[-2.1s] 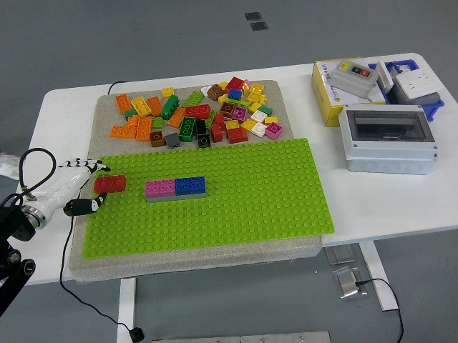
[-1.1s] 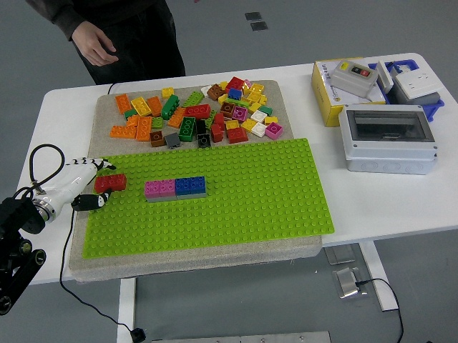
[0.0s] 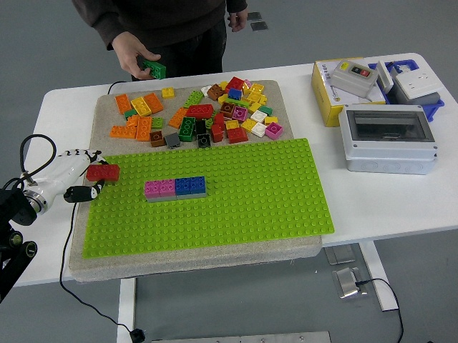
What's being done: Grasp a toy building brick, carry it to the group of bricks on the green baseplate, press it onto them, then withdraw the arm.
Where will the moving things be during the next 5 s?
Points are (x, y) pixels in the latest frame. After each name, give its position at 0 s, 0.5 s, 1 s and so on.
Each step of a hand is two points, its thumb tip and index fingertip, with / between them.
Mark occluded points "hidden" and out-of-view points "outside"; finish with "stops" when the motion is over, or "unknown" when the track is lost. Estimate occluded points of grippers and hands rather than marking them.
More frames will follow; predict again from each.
long red toy brick: (103, 173) (139, 174) (183, 166) (191, 177) (193, 177) (194, 172) (180, 169) (177, 172) (184, 177) (191, 179) (192, 179)
long dark green toy brick: (153, 69) (98, 86) (105, 150) (110, 179) (113, 182) stops
white and black robot hand: (103, 181)/(107, 164) (139, 182)/(142, 165) (183, 175)/(188, 158) (192, 185)/(197, 168) (193, 185)/(198, 168) (194, 180)/(199, 164) (181, 177)/(182, 160) (179, 179)/(178, 163) (186, 184)/(186, 168) (193, 187)/(192, 170) (194, 187)/(193, 171)
human hand on the left: (160, 57)/(151, 77) (104, 81)/(94, 94) (103, 139)/(99, 156) (111, 172)/(104, 181) (114, 160)/(108, 173) (119, 138)/(113, 157) (118, 134)/(113, 154) (118, 134)/(114, 154) (118, 135)/(114, 154) stops
human hand on the right: (232, 26)/(235, 31) (243, 40)/(248, 45) (215, 31)/(218, 36) (204, 26)/(207, 30) (204, 28)/(207, 32) (209, 31)/(212, 35) (213, 33)/(216, 37) (217, 32)/(220, 37) stops

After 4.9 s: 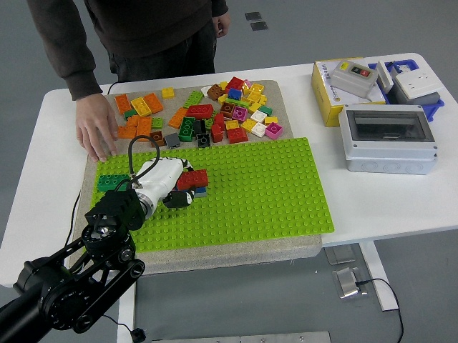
human hand on the left: (117, 138)/(115, 154) (117, 138)/(115, 154) (117, 138)/(115, 154) (117, 138)/(115, 154) (117, 138)/(116, 154) (117, 138)/(116, 154) (117, 138)/(116, 155) (117, 138)/(116, 155) (116, 138)/(116, 155) (115, 137)/(116, 155) (122, 136)/(125, 156)

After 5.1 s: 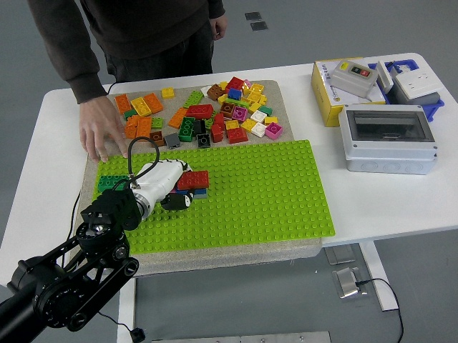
white and black robot hand: (192, 189)/(192, 171) (191, 189)/(190, 171) (190, 190)/(189, 172) (189, 190)/(188, 172) (189, 190)/(188, 172) (190, 190)/(191, 173) (190, 191)/(191, 173) (191, 193)/(191, 173) (193, 194)/(192, 173) (200, 196)/(193, 170) (199, 183)/(188, 148)

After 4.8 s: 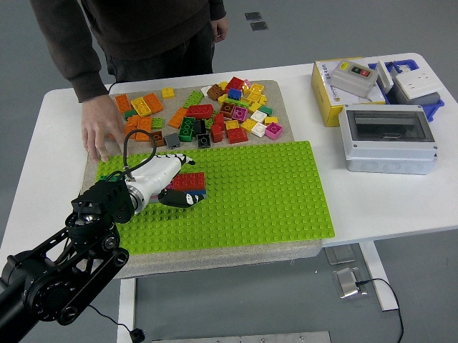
white and black robot hand: (203, 197)/(194, 164) (193, 162)/(180, 126) (204, 158)/(191, 149) (199, 166)/(190, 165) (197, 169)/(189, 170) (195, 172)/(187, 174) (193, 174)/(186, 175) (192, 174)/(186, 176) (190, 175)/(185, 176) (190, 177)/(185, 177) (192, 171)/(187, 168)

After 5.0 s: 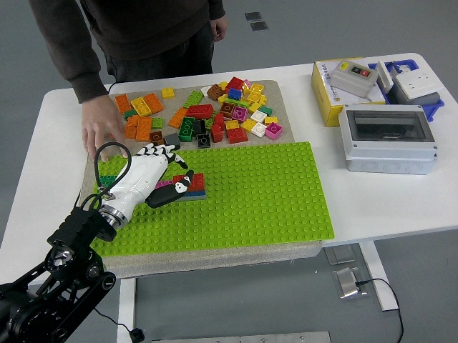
white and black robot hand: (192, 171)/(187, 168) (195, 182)/(190, 178) (193, 184)/(190, 179) (194, 184)/(190, 179) (195, 182)/(192, 175) (204, 183)/(201, 177) (209, 185)/(207, 179) (208, 183)/(206, 177) (201, 183)/(200, 179) (202, 186)/(201, 180) (195, 180)/(194, 176)
human hand on the left: (125, 136)/(127, 156) (125, 136)/(127, 156) (125, 136)/(127, 156) (125, 136)/(127, 156) (126, 135)/(127, 156) (127, 134)/(127, 155) (108, 105)/(106, 125) (10, 24)/(5, 50) outside outside outside
human hand on the right: (215, 36)/(218, 41) (215, 36)/(218, 41) (215, 36)/(218, 41) (215, 36)/(217, 41) (213, 38)/(215, 42) (204, 46)/(207, 50) (196, 44)/(200, 48) (136, 44)/(142, 49) outside outside outside

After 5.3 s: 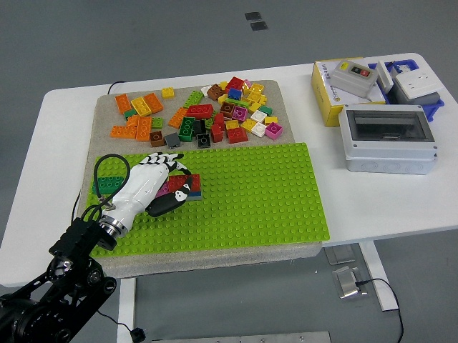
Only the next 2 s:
white and black robot hand: (190, 177)/(190, 174) (182, 178)/(181, 176) (178, 177)/(179, 175) (175, 164)/(175, 163) (155, 161)/(157, 155)

